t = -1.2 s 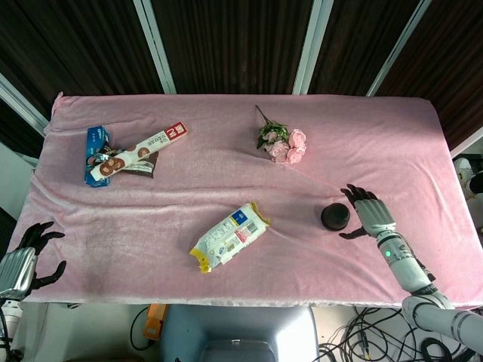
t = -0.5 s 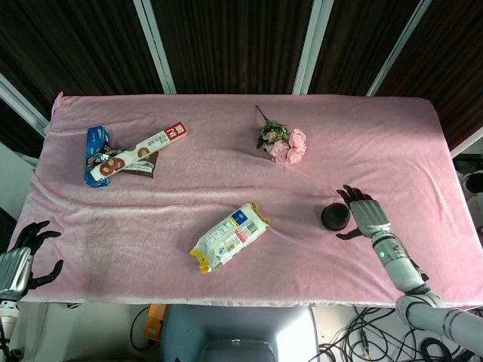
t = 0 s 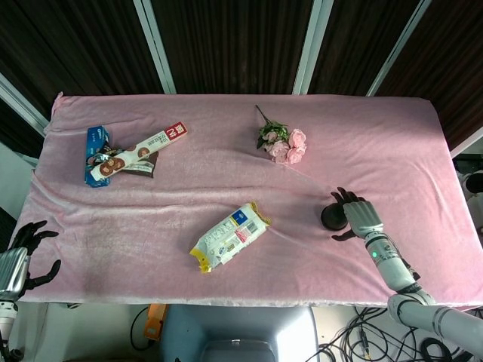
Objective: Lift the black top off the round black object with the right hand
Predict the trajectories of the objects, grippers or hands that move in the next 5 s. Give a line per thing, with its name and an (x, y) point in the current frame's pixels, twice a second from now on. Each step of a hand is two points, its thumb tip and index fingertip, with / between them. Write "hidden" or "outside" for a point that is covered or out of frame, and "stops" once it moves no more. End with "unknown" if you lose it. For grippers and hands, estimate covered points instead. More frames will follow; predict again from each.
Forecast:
black dice cup cover: (336, 216) (334, 216) (334, 220) (336, 217) (335, 205) (344, 201) (347, 201) (337, 203) (335, 214) (333, 221) (332, 221)
round black dice tray: (334, 217) (332, 217) (332, 220) (335, 217) (333, 205) (340, 200) (344, 201) (330, 202) (330, 214) (332, 221) (331, 221)
left robot hand: (59, 261)/(58, 233) (55, 259)/(53, 232) (49, 257)/(46, 231) stops
right robot hand: (332, 237)/(331, 193) (328, 236)/(326, 192) (326, 235)/(328, 204) (327, 231)/(330, 201) (323, 219)/(330, 190) (329, 216)/(338, 184) (334, 216)/(342, 186) (321, 218)/(328, 186) (324, 229)/(327, 198) (328, 237)/(327, 200) (330, 237)/(327, 193)

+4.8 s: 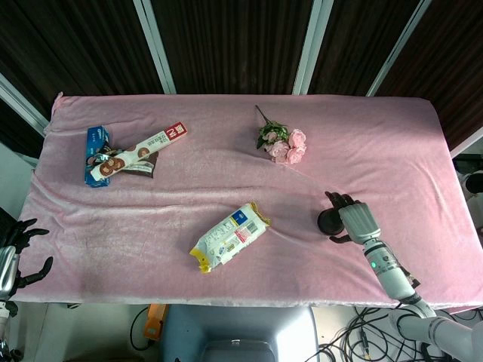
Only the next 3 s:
black dice cup cover: (332, 221) (332, 221) (332, 218) (339, 217) (365, 223) (372, 232) (373, 233)
right robot hand: (330, 238)/(326, 192) (331, 235)/(329, 193) (332, 233)/(333, 198) (339, 232)/(342, 200) (364, 237)/(370, 207) (377, 249)/(384, 213) (402, 262)/(429, 215)

